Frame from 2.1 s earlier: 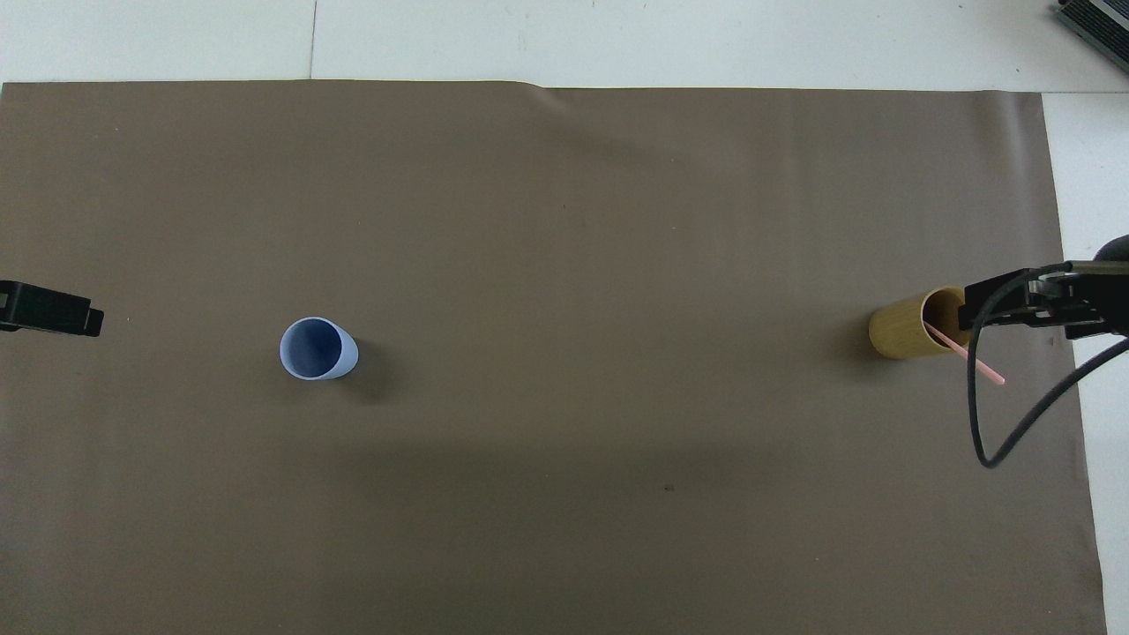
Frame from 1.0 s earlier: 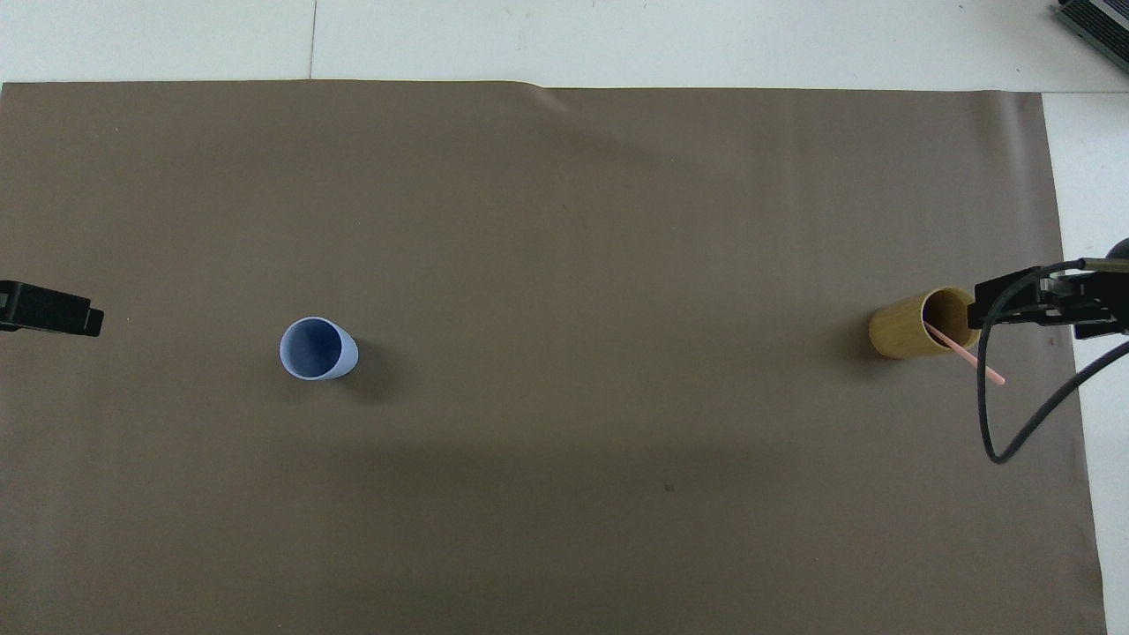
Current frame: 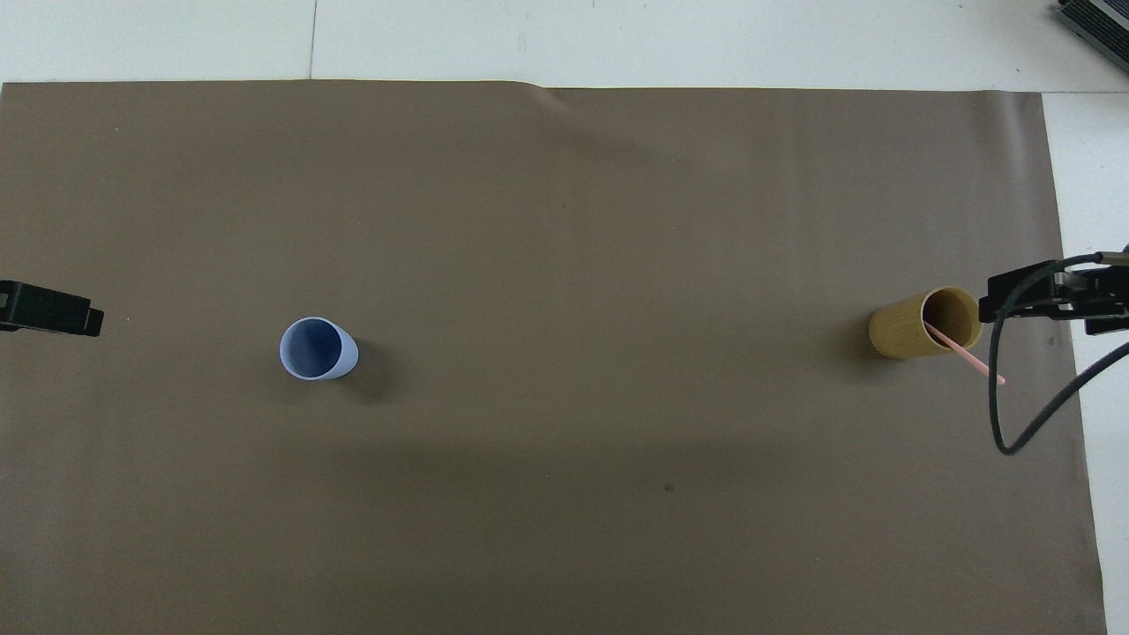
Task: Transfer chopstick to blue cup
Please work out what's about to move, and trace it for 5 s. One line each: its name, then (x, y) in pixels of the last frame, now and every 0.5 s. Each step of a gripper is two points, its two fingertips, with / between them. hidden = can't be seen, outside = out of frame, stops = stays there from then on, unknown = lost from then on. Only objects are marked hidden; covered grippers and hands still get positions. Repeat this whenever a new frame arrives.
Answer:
blue cup: (317, 349) (317, 349) (317, 349) (317, 349) (317, 349) (319, 348) (327, 341) (334, 313) (463, 332) (564, 355) (625, 373)
robot's left gripper: (86, 321)/outside (89, 322)/outside (148, 327)/(54, 317) (253, 317)/(176, 317) (305, 333)/(236, 343) (314, 341)/(254, 351) (302, 345)/(298, 345) (300, 312)/(297, 312) (433, 333)/(429, 333) (556, 352)/(552, 352) (597, 374)/(594, 374)

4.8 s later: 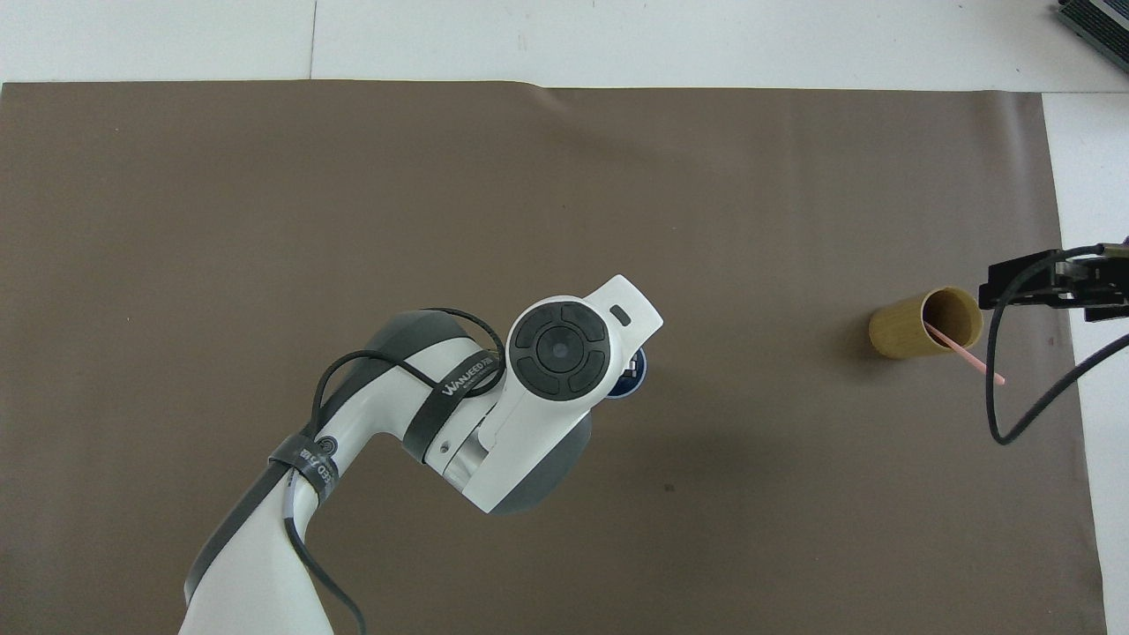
blue cup: (616, 369) (642, 379) (640, 374) stops
pink chopstick: (960, 349) (960, 349) (960, 349) (960, 349) (960, 349) (960, 349) (960, 349) (960, 349) (960, 348) (976, 336) (987, 327)
robot's left gripper: (584, 361)/(580, 361) (611, 372)/(608, 372) (611, 368)/(607, 368) (612, 367)/(601, 367) (603, 339)/(536, 345) (459, 293)/(382, 298) (274, 304)/(191, 301) (154, 314)/(64, 305) (97, 322)/outside stops
robot's right gripper: (1093, 305)/(990, 295) (1094, 306)/(992, 295) (1092, 306)/(990, 295) (1092, 306)/(989, 296) (1088, 307)/(986, 301) (1079, 291)/(984, 306) (1041, 329)/(962, 355) (1029, 355)/(969, 375) (999, 365)/(992, 367) (1026, 361)/(1019, 364) (1064, 351)/(1056, 353)

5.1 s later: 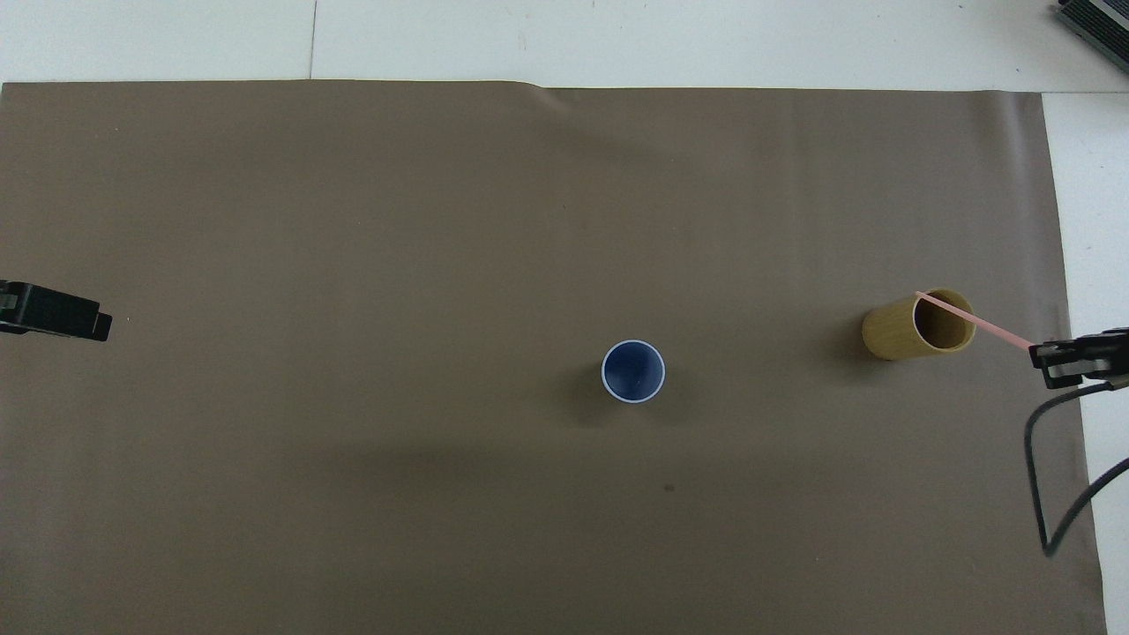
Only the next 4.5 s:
pink chopstick: (988, 326) (826, 348) (706, 378) (656, 401) (645, 404) (632, 403) stops
robot's left gripper: (94, 326)/outside (83, 326)/outside (72, 328)/outside stops
robot's right gripper: (1051, 350)/(1043, 352) (872, 369)/(864, 367) (718, 401)/(710, 398) (680, 421)/(673, 418) (681, 430)/(673, 427) (694, 435)/(661, 424) (764, 415)/(680, 399) (870, 369)/(773, 361) (970, 331)/(864, 325) (990, 321)/(884, 314)

